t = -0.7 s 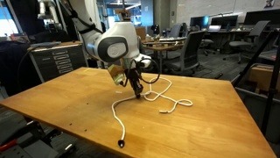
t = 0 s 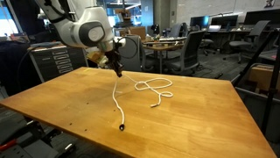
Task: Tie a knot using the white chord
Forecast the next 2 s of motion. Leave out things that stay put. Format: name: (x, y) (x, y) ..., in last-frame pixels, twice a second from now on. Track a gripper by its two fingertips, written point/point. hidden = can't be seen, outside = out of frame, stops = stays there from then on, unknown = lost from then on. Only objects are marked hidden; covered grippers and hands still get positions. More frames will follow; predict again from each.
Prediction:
white cord: (140, 91) (124, 83) (105, 77) (103, 83) (102, 86)
gripper: (120, 77)/(119, 76) (95, 54)/(94, 54) (66, 34)/(64, 34) (78, 56)/(76, 56) (100, 71)/(93, 69)

